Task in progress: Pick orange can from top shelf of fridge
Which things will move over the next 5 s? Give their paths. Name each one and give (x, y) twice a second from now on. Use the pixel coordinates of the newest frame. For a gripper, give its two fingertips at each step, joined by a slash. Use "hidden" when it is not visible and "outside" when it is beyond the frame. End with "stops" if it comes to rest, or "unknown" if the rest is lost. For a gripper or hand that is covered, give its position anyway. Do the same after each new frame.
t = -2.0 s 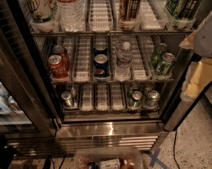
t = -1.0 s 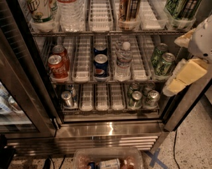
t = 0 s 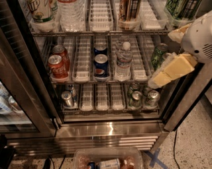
robot gripper: (150, 85)/(169, 35) (131, 75)/(162, 32) (120, 63)/(160, 27) (116, 58)/(159, 24) (112, 52)/(158, 22) (109, 46)/(159, 17) (106, 40)/(159, 13) (105, 38)/(157, 10) (104, 36)/(157, 8) (106, 33)/(160, 5) (108, 27)/(160, 0)

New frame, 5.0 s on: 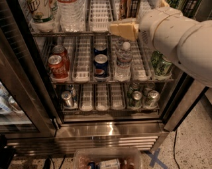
robot gripper: (108, 27)/(160, 0) (112, 23)/(158, 0) (116, 22)/(159, 0) (119, 20)/(154, 2) (119, 17)/(151, 1) (118, 15)/(146, 2) (118, 14)/(145, 2) (118, 14)/(146, 2) (118, 13)/(143, 1) (118, 12)/(140, 0) (118, 11)/(139, 0)

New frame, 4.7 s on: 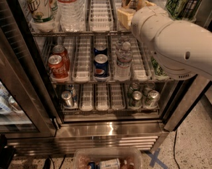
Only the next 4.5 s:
orange can: (130, 8) (129, 7) (127, 3) (125, 0) (126, 3) (126, 9) (125, 17) (125, 20) (121, 30) (117, 39)
robot gripper: (118, 12)/(140, 0) (117, 11)/(139, 0) (115, 6)/(137, 0) (113, 0)/(135, 0) (113, 3)/(135, 0) (114, 11)/(136, 1) (113, 21)/(135, 6) (113, 28)/(135, 11) (109, 38)/(131, 20) (104, 49)/(126, 30)

